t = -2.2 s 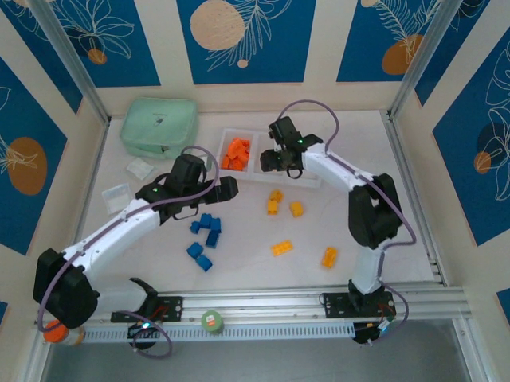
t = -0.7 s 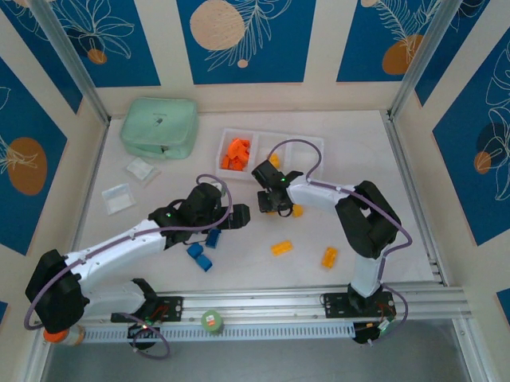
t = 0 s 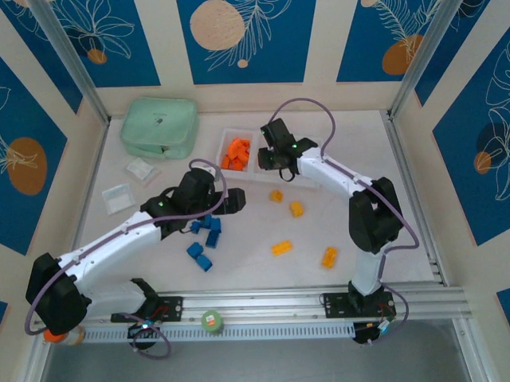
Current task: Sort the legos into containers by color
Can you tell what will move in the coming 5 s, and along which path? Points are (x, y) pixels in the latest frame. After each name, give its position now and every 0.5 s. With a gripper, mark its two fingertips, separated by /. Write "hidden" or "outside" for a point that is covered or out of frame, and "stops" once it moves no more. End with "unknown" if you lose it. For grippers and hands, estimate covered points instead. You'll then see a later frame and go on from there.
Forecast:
small yellow lego brick: (296, 208) (296, 208) (296, 208) (296, 208) (296, 208) (296, 208) hidden hidden hidden hidden (265, 158)
robot's left gripper: (214, 198)/(240, 196) (213, 193)/(239, 190) (214, 199)/(240, 197) (226, 211)/(251, 211) (229, 213)/(255, 212) (229, 213)/(255, 212) (229, 213)/(254, 211) (218, 205)/(243, 202) (211, 198)/(236, 193) (212, 199)/(237, 194) (218, 213)/(242, 210)
robot's right gripper: (265, 160)/(274, 159) (263, 156)/(276, 154) (276, 172)/(293, 171) (288, 204)/(306, 203) (287, 210)/(305, 209) (291, 210)/(301, 209) (287, 202)/(295, 201) (271, 168)/(279, 167) (266, 151)/(276, 151) (265, 159)/(278, 158) (271, 198)/(288, 195)

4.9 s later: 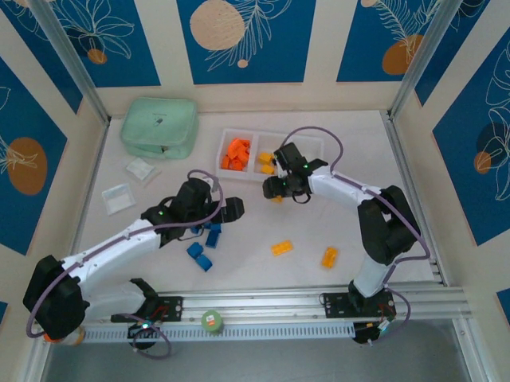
small yellow lego brick: (276, 196) hidden hidden hidden hidden hidden hidden (264, 147) stops
robot's left gripper: (216, 210)/(241, 207) (225, 215)/(249, 211) (225, 214)/(249, 210) (224, 214)/(248, 211) (222, 211)/(247, 208) (218, 201)/(242, 197) (215, 201)/(240, 196) (215, 203)/(240, 200) (218, 220)/(243, 218) stops
robot's right gripper: (270, 191)/(286, 189) (271, 202)/(287, 199) (273, 196)/(287, 193) (273, 197)/(280, 195) (269, 180)/(276, 178) (264, 150)/(271, 149) (263, 154)/(276, 152) (263, 173)/(281, 170) (276, 221)/(295, 220) (278, 252)/(297, 252) (271, 249)/(290, 249)

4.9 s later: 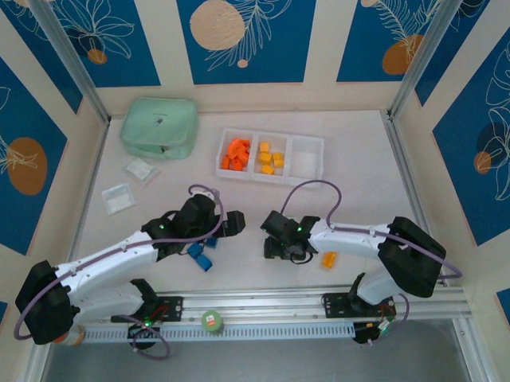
long yellow lego brick: hidden (278, 247) (277, 248) (277, 225) (278, 201) (272, 167) (267, 157) stops
long yellow lego brick: (329, 257) (329, 257) (329, 257) (329, 257) (329, 257) (329, 257) (329, 257) (329, 257) (329, 257) (327, 256) (319, 249)
robot's left gripper: (216, 223)/(241, 220) (214, 223)/(239, 219) (212, 222)/(238, 219) (211, 222)/(236, 219) (205, 213)/(231, 210) (199, 204)/(224, 199) (201, 201)/(227, 196) (212, 206)/(236, 202) (228, 219)/(253, 218) stops
robot's right gripper: (272, 251)/(291, 251) (263, 240)/(280, 239) (268, 243)/(278, 241) (269, 238)/(277, 236) (274, 205)/(281, 205) (271, 155)/(278, 156) (268, 149)/(284, 150) (293, 183)/(315, 187) (312, 227)/(339, 236) (316, 247)/(337, 257) (317, 250)/(326, 254)

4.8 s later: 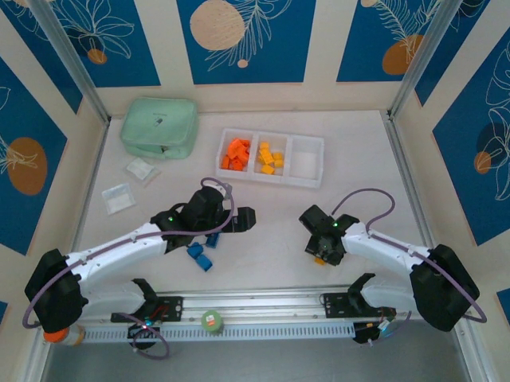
long yellow lego brick: (323, 255) (313, 240) hidden hidden hidden (275, 150) stops
robot's left gripper: (228, 218)/(253, 217) (226, 217)/(251, 216) (206, 200)/(231, 195) (199, 197)/(224, 191) (190, 201)/(215, 194) (175, 217)/(200, 209) (166, 226)/(192, 217) (163, 229)/(189, 219) (164, 230)/(190, 219) (178, 226)/(201, 217) (209, 221)/(233, 217)
robot's right gripper: (316, 250)/(329, 256) (309, 236)/(317, 239) (277, 169)/(286, 170) (268, 144)/(283, 145) (251, 172)/(270, 170) (224, 217)/(245, 213) (208, 237)/(231, 233) (215, 238)/(231, 235) (223, 238)/(231, 236) (255, 208)/(263, 208) (299, 165)/(306, 167)

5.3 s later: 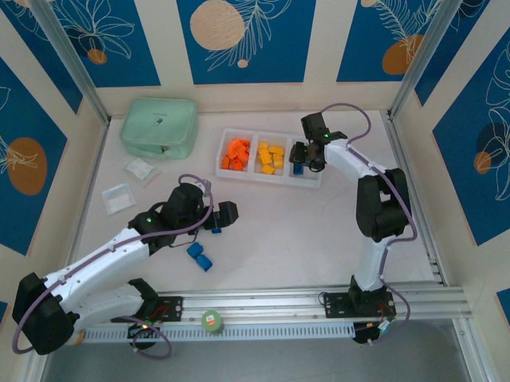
blue lego brick: (216, 225) (216, 225) (216, 225) hidden (216, 225) hidden hidden hidden (296, 162) hidden (296, 163)
robot's left gripper: (210, 216)/(235, 211) (200, 216)/(226, 212) (176, 228)/(203, 224) (162, 239)/(190, 232) (157, 240)/(184, 232) (157, 240)/(185, 232) (167, 235)/(194, 227) (196, 218)/(222, 213) (201, 209)/(226, 204) (196, 209)/(221, 203) (178, 219)/(204, 213)
robot's right gripper: (297, 159)/(309, 162) (280, 167)/(298, 169) (241, 207)/(261, 204) (213, 231)/(234, 224) (212, 227)/(229, 221) (217, 224)/(226, 220) (237, 212)/(244, 210) (292, 169)/(300, 170) (298, 154)/(310, 156) (281, 165)/(298, 165) (238, 198)/(256, 194)

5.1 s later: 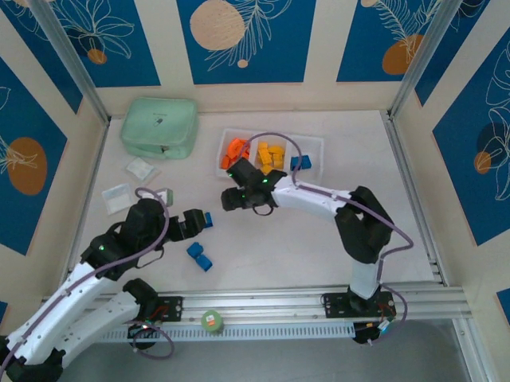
blue lego brick: (206, 220) (206, 220) (206, 220) hidden hidden hidden hidden (314, 158) hidden (312, 158) (312, 158)
robot's left gripper: (175, 221)/(201, 215) (162, 230)/(190, 223) (161, 231)/(189, 224) (162, 231)/(189, 224) (169, 227)/(196, 220) (193, 215)/(218, 209) (212, 209)/(237, 205) (214, 204)/(238, 201) (196, 207)/(222, 203) (170, 223)/(198, 219) (161, 230)/(189, 226)
robot's right gripper: (230, 202)/(248, 198) (202, 212)/(221, 207) (203, 217)/(220, 212) (210, 219)/(218, 215) (226, 206)/(234, 204) (273, 178)/(281, 178) (295, 157)/(304, 158) (296, 151)/(310, 152) (254, 184)/(271, 182) (206, 214)/(226, 210) (186, 222)/(207, 217)

